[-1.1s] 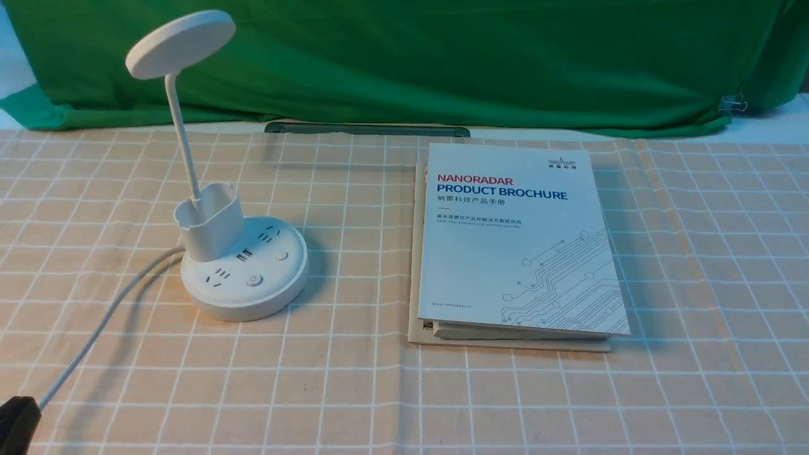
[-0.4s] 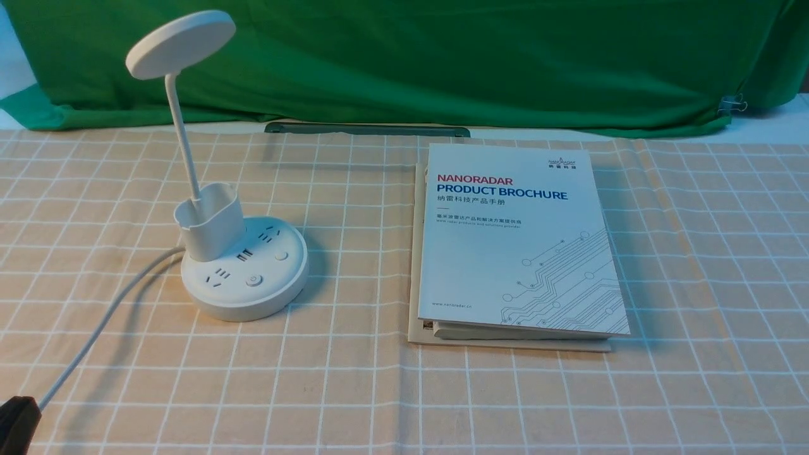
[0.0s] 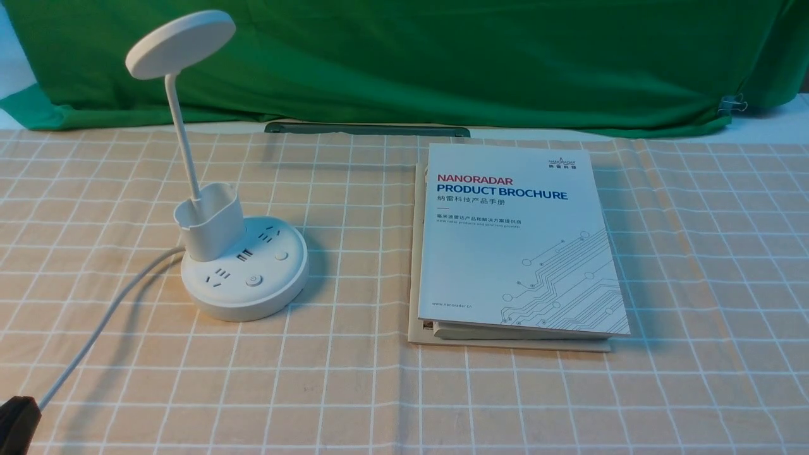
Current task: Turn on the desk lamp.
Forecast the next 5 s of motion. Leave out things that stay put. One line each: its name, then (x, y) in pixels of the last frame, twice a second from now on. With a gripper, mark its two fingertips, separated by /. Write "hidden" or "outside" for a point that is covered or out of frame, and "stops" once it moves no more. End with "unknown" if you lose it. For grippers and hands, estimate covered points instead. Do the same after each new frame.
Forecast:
robot's left gripper: (30, 395)/(30, 395) (30, 395)/(30, 395) outside outside (156, 313)/(156, 313) (322, 378)/(322, 378) (302, 263)/(302, 263) (291, 220)/(291, 220) (291, 232)/(291, 232) (293, 236)/(293, 236) (300, 237)/(300, 237)

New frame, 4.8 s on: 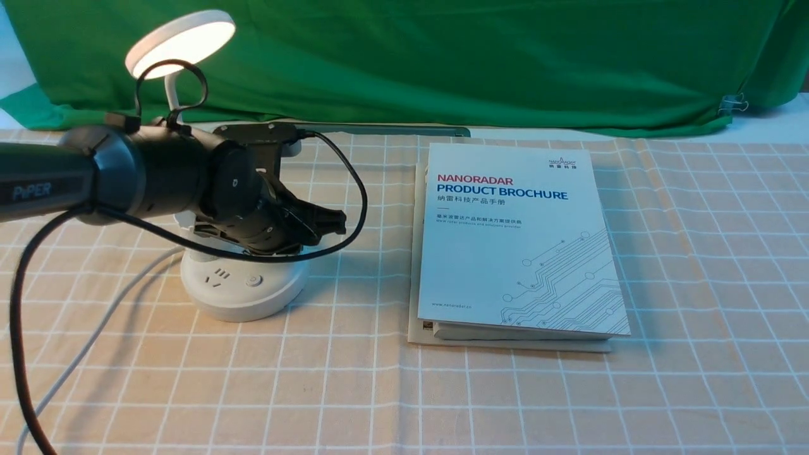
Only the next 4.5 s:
robot's left gripper: (301, 236)/(301, 236) (384, 287)/(384, 288) (354, 188)/(354, 188) (291, 229)/(291, 229) (19, 300)/(19, 300) (28, 394)/(28, 394) stops

